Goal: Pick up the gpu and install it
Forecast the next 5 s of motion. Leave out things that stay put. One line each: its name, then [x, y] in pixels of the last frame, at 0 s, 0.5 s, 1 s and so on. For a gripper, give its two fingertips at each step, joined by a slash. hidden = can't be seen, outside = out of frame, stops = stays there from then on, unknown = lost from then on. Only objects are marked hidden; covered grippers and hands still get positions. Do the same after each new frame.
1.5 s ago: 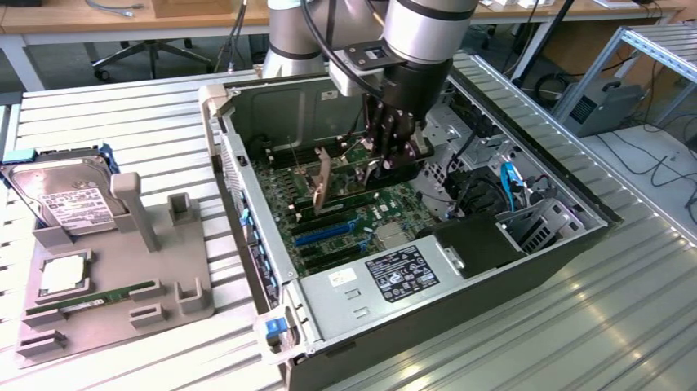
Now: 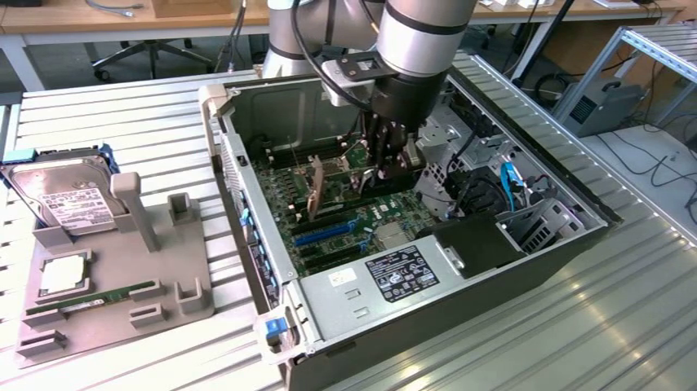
graphics card with metal bracket: [363, 181] [360, 182] [358, 182] [356, 183] [355, 184] [354, 184] stops
gripper: [373, 173]/[378, 182] [370, 174]/[375, 183] [368, 175]/[373, 184] [366, 175]/[371, 185] [365, 176]/[370, 185] [363, 176]/[369, 185] stops

